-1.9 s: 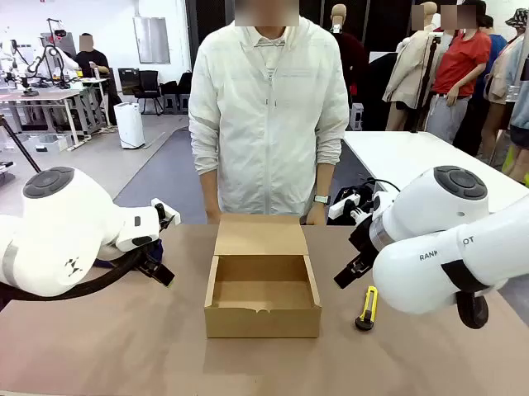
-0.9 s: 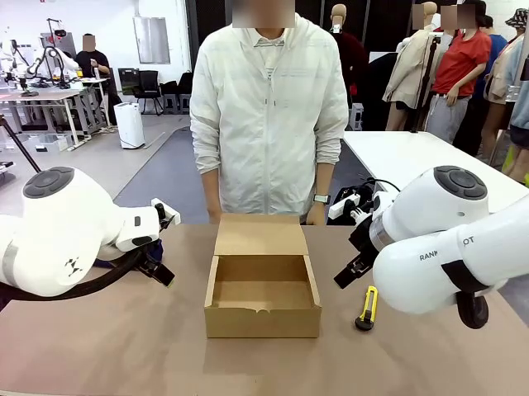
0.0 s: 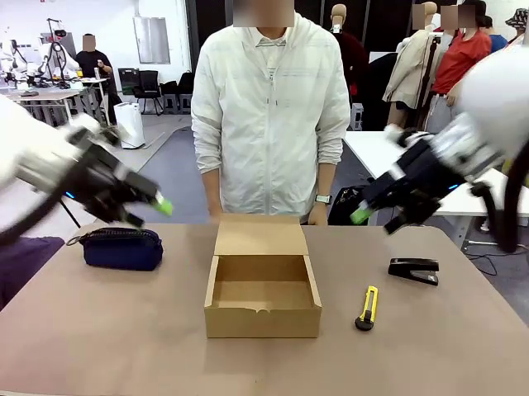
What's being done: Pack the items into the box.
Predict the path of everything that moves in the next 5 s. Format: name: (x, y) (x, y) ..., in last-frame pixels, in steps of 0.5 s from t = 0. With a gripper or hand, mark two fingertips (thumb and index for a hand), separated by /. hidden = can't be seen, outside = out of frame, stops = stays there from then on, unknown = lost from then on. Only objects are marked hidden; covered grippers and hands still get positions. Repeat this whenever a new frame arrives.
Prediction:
hand on the left: (222, 232)/(217, 243) (237, 212)/(232, 219) (172, 194)/(161, 198) (164, 204)/(141, 217) (161, 206)/(137, 220) (168, 206)/(146, 219) (206, 212)/(197, 221) (221, 225)/(217, 235) (223, 233)/(218, 243) stops
robot's left gripper: (164, 203)/(139, 218) outside outside outside outside (29, 168)/outside (65, 212)/(27, 221) (70, 212)/(33, 220) (128, 231)/(96, 231) (121, 226)/(90, 221) (128, 229)/(105, 220)
robot's right gripper: (392, 229)/(363, 215) outside/(527, 166) outside outside stops

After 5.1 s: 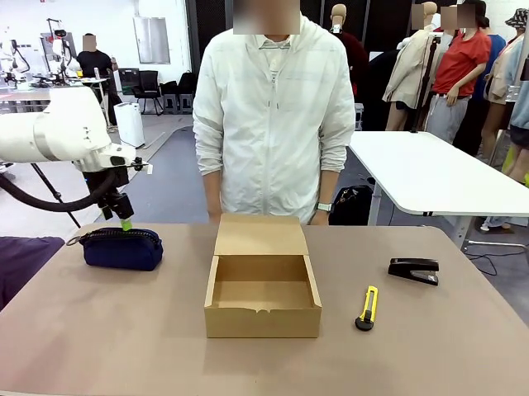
navy zippered pencil case: (122, 249) (122, 249) (122, 249) (122, 249) (122, 249) (122, 250) (121, 251) (115, 243) (92, 210) (93, 210) (107, 213)
robot's left gripper: (126, 229)/(108, 218) (93, 242)/(106, 226) (90, 238)/(113, 221) (99, 237)/(120, 219) (104, 252)/(123, 234) (113, 255)/(128, 241) (117, 252)/(123, 246) (118, 244)/(119, 243) (97, 211)/(98, 210) (92, 207)/(93, 206) (101, 212)/(102, 211)

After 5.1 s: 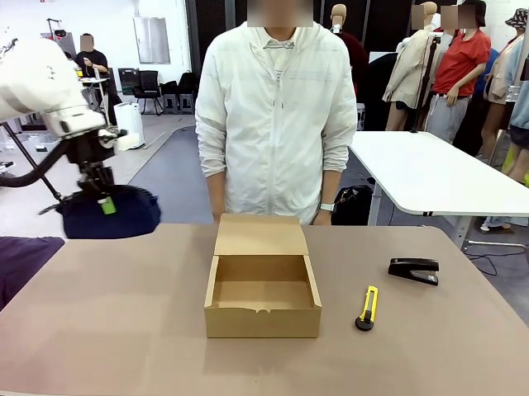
navy zippered pencil case: (110, 213) (192, 220) (254, 232) (273, 238) (267, 258) (262, 268) (258, 277) (260, 280) (268, 302) stops
hand on the left: (227, 232)/(222, 243) (225, 232)/(220, 243) (224, 232)/(219, 243) (223, 232)/(218, 243) (222, 232)/(217, 243) (220, 232)/(215, 243) stops
robot's left gripper: (110, 212)/(112, 211) (211, 213)/(212, 212) (256, 234)/(255, 234) (275, 235)/(275, 234) (267, 257)/(266, 256) (261, 270)/(261, 269) (259, 275)/(258, 274) (260, 275)/(260, 274) (268, 302)/(268, 301) (267, 306)/(266, 298) (271, 285)/(268, 268)

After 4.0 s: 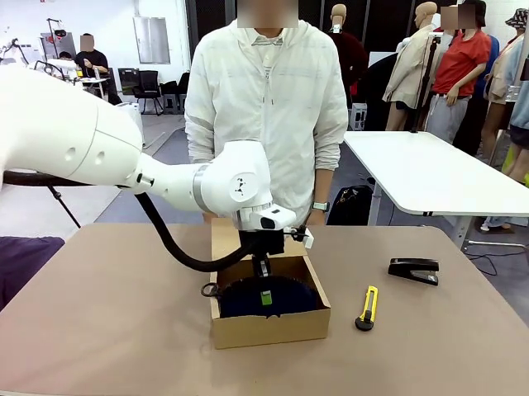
hand on the right: (304, 235)/(308, 246) (304, 235)/(309, 246) (305, 236)/(309, 246) (305, 236)/(309, 247) (305, 236)/(309, 247) (305, 236)/(309, 247) (305, 236)/(309, 246) (305, 234)/(309, 245) (305, 231)/(309, 241) (313, 227)/(321, 238) (336, 229)/(353, 239)
robot's left gripper: (268, 302)/(268, 301) (267, 306)/(266, 298) (271, 285)/(268, 268) (278, 240)/(273, 227) (278, 240)/(273, 227) (283, 224)/(277, 216) (232, 226)/(220, 228) (110, 205)/(93, 231) outside outside outside

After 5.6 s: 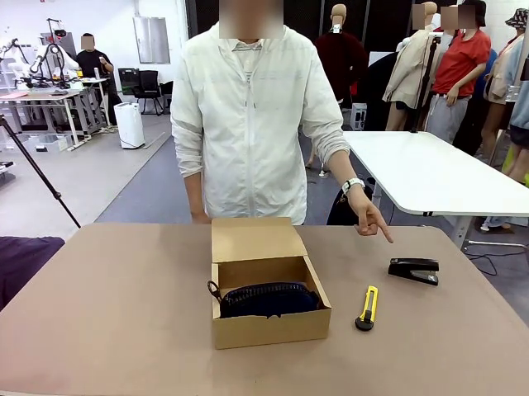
hand on the left: (208, 232)/(203, 243) (209, 233)/(204, 243) (209, 233)/(204, 244) (215, 235)/(210, 246) (222, 235)/(217, 246) (227, 235)/(222, 246) (231, 235)/(226, 246) (227, 234)/(222, 245) (220, 233)/(215, 244) stops
hand on the right: (364, 230)/(392, 242) (359, 228)/(385, 240) (354, 226)/(378, 239) (329, 220)/(340, 227) (316, 223)/(320, 231) (319, 233)/(323, 244) (321, 237)/(325, 248) (317, 237)/(321, 248) (310, 236)/(314, 247) stops
robot's right gripper: outside (508, 224)/(481, 191) (497, 223)/(459, 218) (488, 233)/(450, 227) (447, 254)/(412, 252) (443, 255)/(411, 256) (417, 253)/(411, 268) (418, 252)/(414, 268) (421, 259)/(416, 277) (418, 270)/(414, 286) (416, 275)/(414, 283)

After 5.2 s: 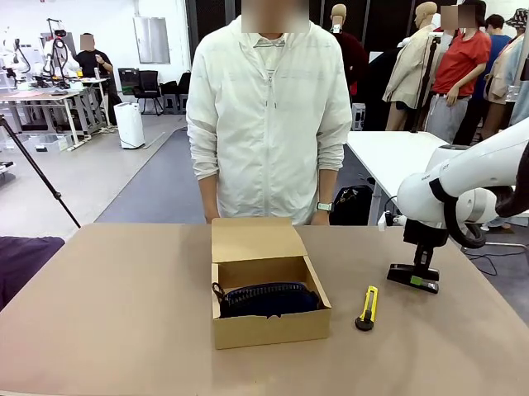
black stapler: (413, 278) (414, 278) (450, 234) (419, 228) (371, 228) (255, 251) (265, 257) (269, 266) (270, 273) (270, 290) (270, 290)
robot's right gripper: (416, 276)/(414, 283) (416, 276)/(415, 282) (455, 233)/(453, 239) (449, 240)/(446, 246) (357, 220)/(358, 228) (257, 246)/(261, 256) (269, 254)/(272, 264) (272, 265)/(272, 274) (273, 268)/(273, 276) (272, 259)/(271, 276) (275, 256)/(272, 279)

